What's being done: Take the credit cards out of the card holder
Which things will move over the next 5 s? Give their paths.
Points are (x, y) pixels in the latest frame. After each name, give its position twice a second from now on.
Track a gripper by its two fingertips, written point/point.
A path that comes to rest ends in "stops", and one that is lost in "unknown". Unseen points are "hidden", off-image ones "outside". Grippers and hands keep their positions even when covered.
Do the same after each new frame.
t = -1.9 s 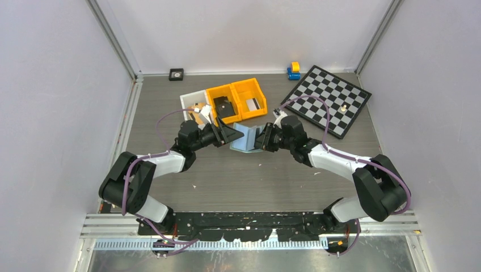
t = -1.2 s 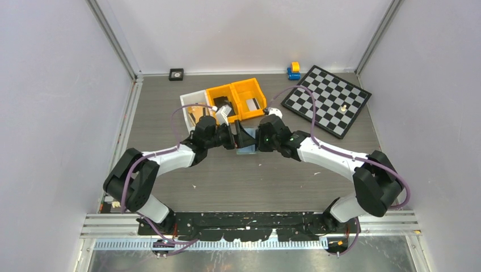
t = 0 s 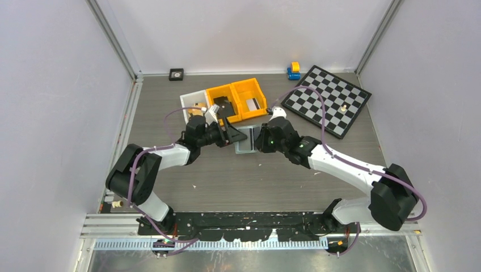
pale green card holder: (250, 140) (252, 133) (251, 132) (251, 131) (250, 130) (250, 130) (250, 132) (250, 135) stops
dark grey striped credit card: (244, 140) (244, 132) (244, 131) (243, 130) (242, 129) (242, 129) (242, 131) (242, 134) stops
robot's left gripper: (240, 139)/(246, 136) (242, 134)/(246, 132) (243, 135)/(245, 134) (242, 134)/(245, 132) (243, 132)/(245, 130) (242, 130)/(242, 129) (241, 132)/(241, 131) (238, 136)/(239, 135) (241, 138)/(242, 137) stops
robot's right gripper: (256, 143)/(257, 143) (256, 138)/(257, 138) (255, 136)/(256, 137) (255, 136)/(256, 136) (254, 135)/(255, 136) (254, 134)/(257, 135) (266, 130)/(276, 133) (263, 131)/(269, 133) (254, 136)/(258, 138) (257, 138)/(260, 140) (251, 138)/(254, 139)

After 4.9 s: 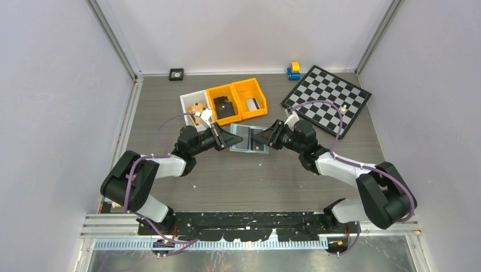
pale green card holder: (250, 139) (249, 139) (250, 138) (252, 136) (253, 136) (253, 137) (250, 136) (247, 135) (241, 135) (230, 140) (228, 150)
dark grey striped credit card: (241, 137) (241, 137) (243, 136) (244, 135) (244, 135) (244, 135) (245, 135) (245, 134) (249, 129) (248, 114) (234, 102)
black credit card with chip: (258, 140) (257, 140) (258, 139) (261, 137) (262, 137) (262, 137) (260, 137) (257, 136) (250, 137) (237, 140) (234, 151)
robot's left gripper: (241, 138)/(242, 138) (242, 139)/(242, 138) (244, 137)/(244, 137) (245, 136)/(245, 135) (245, 136)/(245, 135) (245, 136)/(245, 136) (246, 137)/(246, 136) (238, 133)/(239, 133) (227, 130)/(227, 130) (220, 137)/(221, 136) (219, 150)/(221, 149)
robot's right gripper: (254, 137)/(257, 138) (251, 139)/(253, 141) (252, 135)/(253, 136) (255, 134)/(257, 134) (256, 132)/(257, 133) (253, 134)/(254, 135) (251, 135)/(251, 135) (250, 133)/(250, 133) (257, 131)/(257, 131) (256, 116)/(256, 116) (238, 102)/(238, 102)

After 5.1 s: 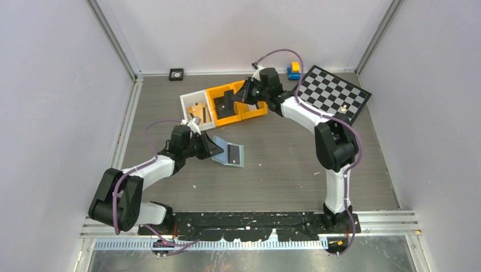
pale green card holder: (228, 153) (231, 153) (231, 150) (232, 143) (235, 134) (238, 126) stops
dark grey striped credit card: (229, 99) (228, 105) (225, 109) stops
black credit card with chip: (234, 154) (238, 155) (238, 152) (239, 144) (243, 135) (246, 126) stops
robot's left gripper: (221, 151)/(223, 150) (225, 151)/(226, 150) (225, 149)/(226, 149) (225, 140)/(226, 140) (230, 124)/(231, 123) (231, 124)/(231, 124) (207, 126)/(214, 123) (231, 138)/(236, 138) (235, 137)/(238, 137) (232, 134)/(234, 133) (235, 131)/(237, 131)
robot's right gripper: (232, 100)/(232, 100) (226, 108)/(226, 108) (223, 110)/(229, 111) (243, 119)/(258, 120) (249, 127)/(258, 129) (250, 124)/(250, 124) (255, 126)/(255, 126) (254, 128)/(254, 128) (253, 126)/(253, 126) (251, 125)/(251, 125) (249, 126)/(249, 126)

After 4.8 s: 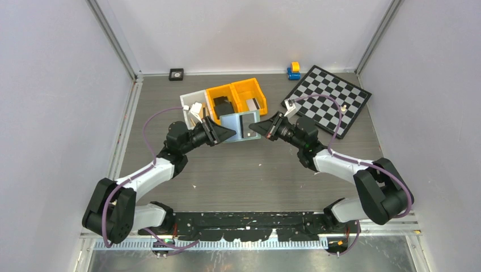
pale green card holder: (241, 126) (237, 127) (234, 127) (237, 126) (242, 125) (249, 125) (255, 126) (261, 126) stops
black credit card with chip: (248, 125) (245, 125) (242, 125) (240, 124) (235, 124) (233, 119) (231, 110) (230, 102) (227, 107) stops
robot's left gripper: (233, 132)/(235, 131) (236, 132)/(238, 132) (237, 129)/(237, 129) (233, 127)/(233, 127) (232, 127)/(232, 127) (226, 129)/(226, 129) (222, 120)/(223, 120) (228, 103)/(228, 103) (223, 106)/(224, 106) (220, 105)/(227, 101) (208, 133)/(223, 127)
robot's right gripper: (250, 126)/(250, 126) (246, 126)/(246, 126) (244, 126)/(244, 126) (245, 125)/(246, 126) (247, 126)/(247, 126) (258, 126)/(258, 126) (266, 127)/(266, 127) stops

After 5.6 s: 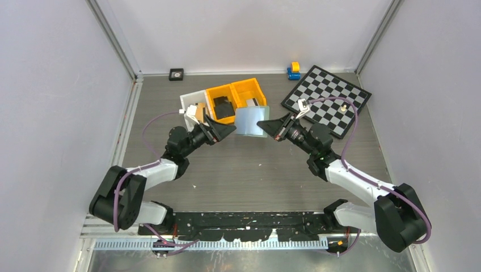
pale green card holder: (252, 122) (246, 121) (243, 122) (245, 125) (245, 127) (246, 129) (244, 137) (242, 147) (240, 153) stops
robot's left gripper: (227, 130)/(235, 126) (235, 128)/(238, 126) (234, 125)/(235, 125) (232, 127)/(234, 127) (238, 129)/(238, 129) (244, 131)/(244, 131) (230, 136)/(238, 132) (224, 138)/(233, 134) (231, 140)/(233, 139) (229, 138)/(231, 137) (231, 142)/(233, 141)
robot's right gripper: (259, 122)/(259, 122) (254, 123)/(254, 123) (254, 124)/(254, 124) (257, 127)/(257, 128) (251, 127)/(251, 127) (249, 130)/(249, 130) (252, 128)/(252, 128) (246, 147)/(252, 145) (238, 149)/(245, 148) (232, 156)/(242, 154) (236, 154)/(242, 153)

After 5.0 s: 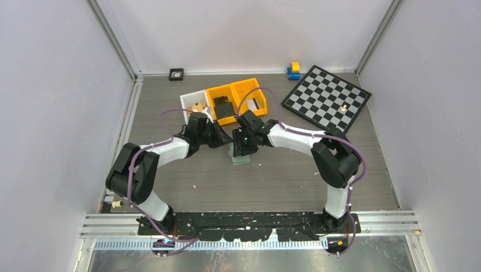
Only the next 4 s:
robot's left gripper: (230, 141)/(232, 140) (236, 143)/(237, 143) (236, 144)/(237, 143) (236, 144)/(237, 143) (236, 144)/(237, 143) (225, 131)/(230, 130) (186, 131)/(207, 132) (169, 137)/(190, 137) (169, 135)/(190, 135)
robot's right gripper: (235, 155)/(242, 154) (242, 147)/(242, 147) (246, 146)/(246, 146) (245, 148)/(245, 148) (243, 153)/(243, 153) (273, 127)/(279, 127) (310, 125)/(331, 130) (316, 135)/(335, 141) (312, 133)/(332, 137)

